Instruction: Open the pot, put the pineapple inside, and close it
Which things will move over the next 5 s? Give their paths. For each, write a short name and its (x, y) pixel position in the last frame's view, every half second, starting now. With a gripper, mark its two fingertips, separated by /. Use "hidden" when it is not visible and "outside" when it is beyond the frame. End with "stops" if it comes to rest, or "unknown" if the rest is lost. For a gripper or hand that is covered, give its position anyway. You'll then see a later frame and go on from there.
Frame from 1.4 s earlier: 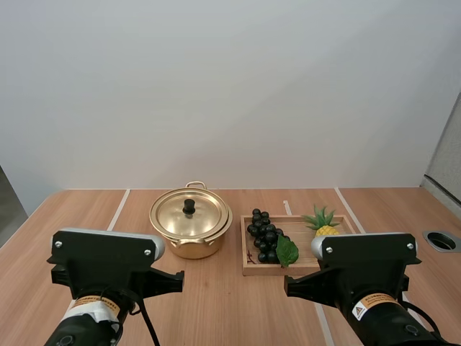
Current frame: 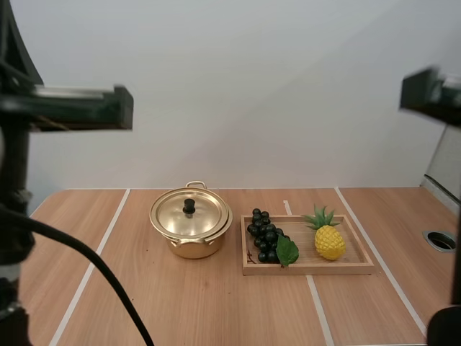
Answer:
robot's left gripper: outside outside outside (122, 30)/(122, 30) (160, 103)/(160, 103) (181, 151)/(181, 151) (184, 180)/(185, 180) (185, 185)/(212, 190) (192, 193)/(218, 198) (181, 196)/(206, 204) (182, 203)/(206, 210)
robot's right gripper: outside outside outside (367, 82)/(367, 82) (364, 141)/(364, 141) (353, 163)/(353, 163) (349, 181)/(349, 181) stops

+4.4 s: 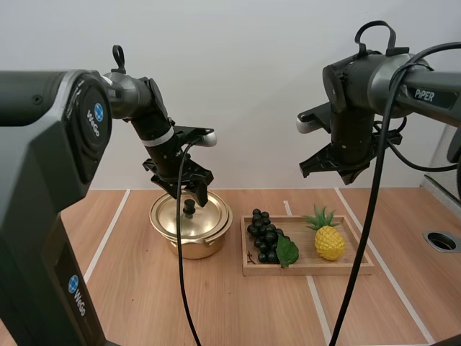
gold pot lid with black knob: (189, 213) (189, 213) (189, 213) (188, 213) (188, 213) (188, 213) (184, 200) (176, 161) (166, 110) (163, 34) (160, 4)
robot's left gripper: (181, 197)/(206, 205) (182, 201)/(206, 208) (182, 202)/(206, 209) (187, 201)/(200, 205) (187, 206)/(201, 209) (186, 206)/(198, 209) (184, 199)/(194, 202) (177, 139)/(187, 145) (164, 95)/(177, 102) (159, 19)/(175, 24) outside
robot's right gripper: (347, 179)/(347, 179) (347, 179)/(347, 179) (347, 179)/(347, 179) (347, 179)/(347, 179) (347, 179)/(347, 179) (347, 180)/(347, 180) (350, 183)/(350, 183) (355, 187)/(355, 187) (343, 194)/(366, 188) (332, 188)/(369, 179) (327, 191)/(364, 183)

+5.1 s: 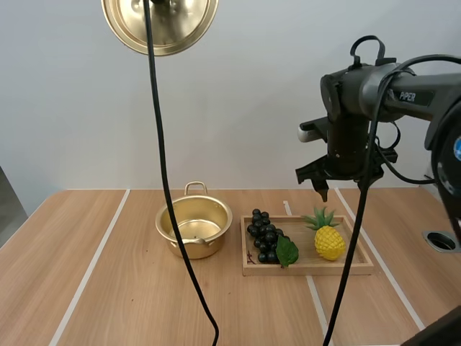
yellow toy pineapple: (327, 236) (327, 236) (327, 236) (328, 236) (329, 236) (331, 236) (333, 235) (336, 234) (290, 193) (245, 153) (205, 129)
robot's right gripper: (324, 199)/(361, 192) (318, 235)/(354, 228) (312, 233)/(346, 227) (315, 245)/(348, 237) (315, 249)/(348, 240) (316, 253)/(347, 245) (320, 253)/(352, 245) (325, 251)/(353, 243) (331, 187)/(361, 179) (284, 116)/(315, 114) (183, 150)/(211, 144)

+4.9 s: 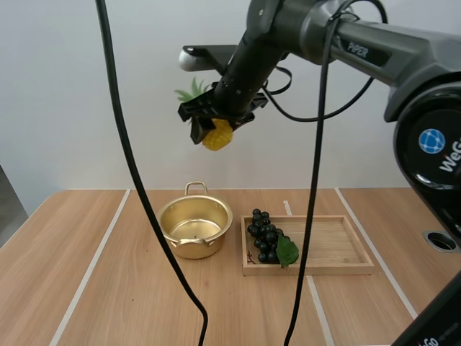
yellow toy pineapple: (209, 120) (194, 164) (196, 198) (198, 210) (198, 215) (199, 220) (198, 223) (198, 225) stops
robot's right gripper: (194, 139)/(222, 134) (181, 183)/(206, 176) (186, 219)/(209, 211) (187, 223)/(210, 214) (188, 234)/(210, 225) (190, 241)/(211, 231) (192, 241)/(214, 231) (191, 244)/(215, 232) (191, 236)/(214, 223) (179, 178)/(205, 166) (240, 100)/(272, 79)

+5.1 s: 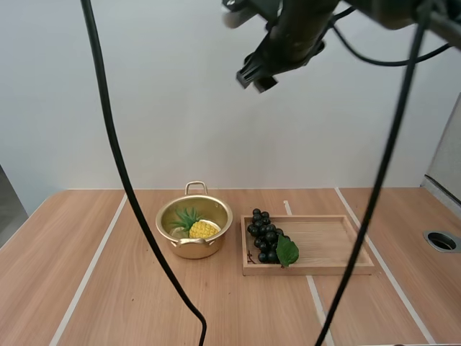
gold pot lid with black knob: hidden hidden (151, 29) (163, 97) (176, 154) (187, 192) (193, 199) (200, 206) (194, 205) (192, 216) (194, 216)
robot's left gripper: outside outside outside (155, 88)/(171, 90) (172, 145)/(185, 147) (184, 183)/(195, 186) (184, 196)/(195, 200) (199, 195)/(210, 200) (195, 195)/(205, 199) (195, 204)/(205, 208) (187, 201)/(212, 213)
robot's right gripper: (263, 81)/(297, 57) outside (376, 32)/(376, 32) (352, 98)/(352, 98) (343, 127)/(343, 127) (337, 135)/(337, 135) stops

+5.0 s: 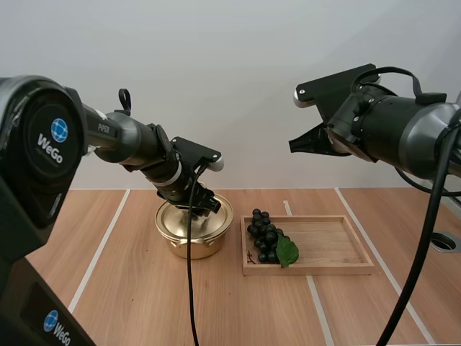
robot's left gripper: (187, 201)/(212, 213) (191, 186)/(216, 199) (185, 124)/(216, 138) (187, 87)/(188, 88) (131, 38)/(131, 38) (69, 33)/(69, 34) (106, 140)/(107, 140) (122, 200)/(122, 200) (121, 203)/(121, 203) (133, 250)/(133, 250) (133, 250)/(133, 250)
robot's right gripper: (335, 137)/(335, 137) (336, 137)/(336, 137) (339, 135)/(339, 135) (364, 99)/(364, 99) (391, 64)/(391, 64) (377, 49)/(377, 49) (340, 142)/(340, 142) (319, 215)/(319, 215) (343, 221)/(343, 221) (345, 248)/(345, 248) (335, 257)/(335, 257)

